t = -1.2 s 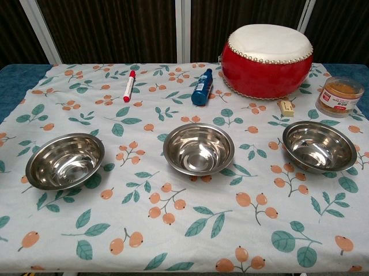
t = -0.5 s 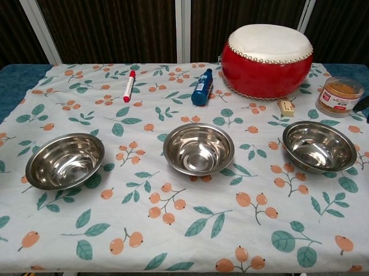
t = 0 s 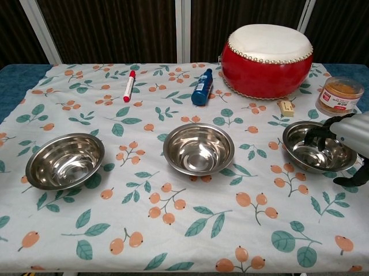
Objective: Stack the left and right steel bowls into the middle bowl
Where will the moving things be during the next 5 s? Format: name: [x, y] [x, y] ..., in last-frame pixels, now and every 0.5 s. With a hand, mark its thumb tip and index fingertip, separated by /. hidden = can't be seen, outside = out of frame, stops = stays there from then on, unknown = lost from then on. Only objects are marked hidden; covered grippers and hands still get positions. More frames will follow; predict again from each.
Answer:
steel bowl: [319, 147] [317, 145] [313, 134] [284, 118] [232, 116] [203, 139] [194, 152] stops
steel bowl: [65, 162] [65, 162] [65, 162] [65, 162] [65, 162] [65, 162] [65, 162] [65, 162] [64, 162] [68, 156] [83, 139]
left robot hand: outside outside outside outside outside outside outside [18, 190]/[56, 137] [49, 202]/[78, 168] [60, 187]/[63, 171] [77, 171]/[68, 164]
right robot hand: [334, 181]/[306, 143] [319, 170]/[303, 147] [310, 153]/[304, 139] [284, 135]/[282, 123] [236, 134]/[230, 123] [227, 148]/[204, 116] [267, 118]/[250, 50] [310, 69]/[341, 0] [331, 67]/[365, 0] [337, 72]/[368, 0] [344, 61]/[368, 0]

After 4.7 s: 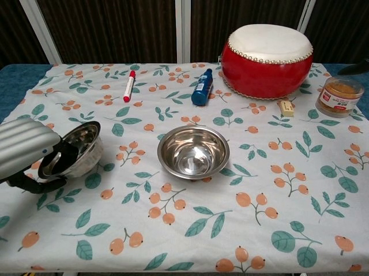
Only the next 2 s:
steel bowl: [72, 151] [91, 132] [171, 135] [195, 151] [194, 151]
left robot hand: [65, 181]/[56, 171] [84, 165]/[75, 160] [160, 167]/[157, 161] [148, 158]/[184, 120] [86, 132]/[119, 82]
right robot hand: [338, 73]/[368, 0] [347, 53]/[368, 0] outside outside outside

